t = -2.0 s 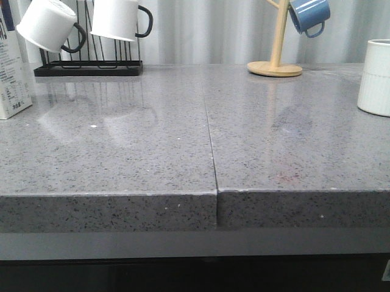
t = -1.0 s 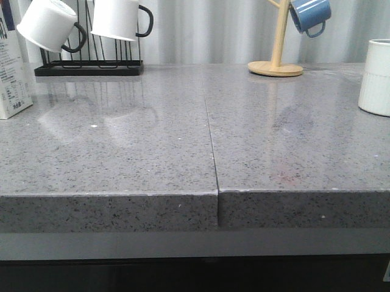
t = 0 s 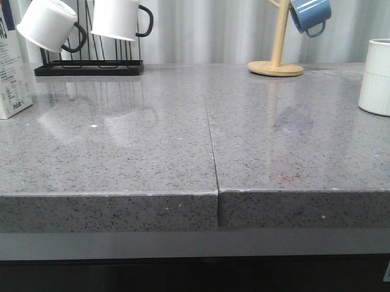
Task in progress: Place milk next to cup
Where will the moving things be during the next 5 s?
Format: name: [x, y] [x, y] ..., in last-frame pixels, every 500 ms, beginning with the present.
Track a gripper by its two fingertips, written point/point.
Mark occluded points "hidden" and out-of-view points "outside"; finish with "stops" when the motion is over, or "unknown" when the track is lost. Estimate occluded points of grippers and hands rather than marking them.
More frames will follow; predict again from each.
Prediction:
white HOME mug: [386, 78] [386, 78] [386, 78] [386, 78] [386, 78] [388, 75] [369, 50] [299, 44] [232, 56] [221, 74] [215, 77]
robot's right gripper: outside outside outside outside outside outside outside [328, 24]/[331, 24] [254, 61]/[256, 61] [249, 72]/[254, 72] [239, 90]/[266, 90]

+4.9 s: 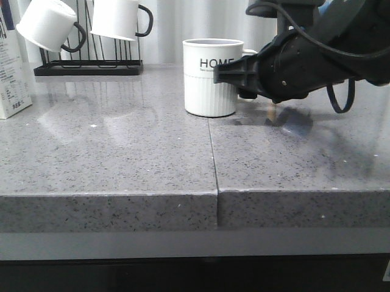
robot's right gripper: [239, 87]/[266, 87] [254, 72]/[284, 73] [320, 18]/[358, 19] outside outside outside outside stops

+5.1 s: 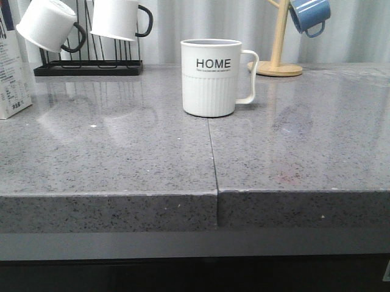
blue and white milk carton: [5, 61] [5, 61] [5, 61] [6, 59] [18, 53] [67, 36] [106, 27] [129, 44] [139, 53] [140, 57] [140, 58]
robot's left gripper: outside outside outside/[40, 72] [17, 85]/[45, 77] [42, 77]/[63, 72] [119, 56]/[139, 49] [152, 42]/[173, 34] [177, 63]/[197, 54] [176, 69]/[199, 59] [156, 68]/[204, 50] [127, 62]/[181, 45]

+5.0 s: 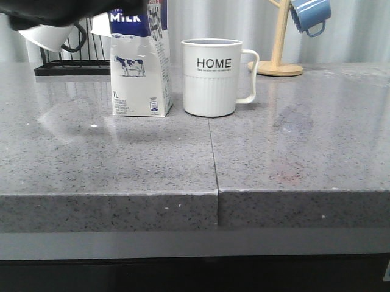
robot's left gripper: [127, 62]/[181, 45] outside outside outside outside outside outside outside stops

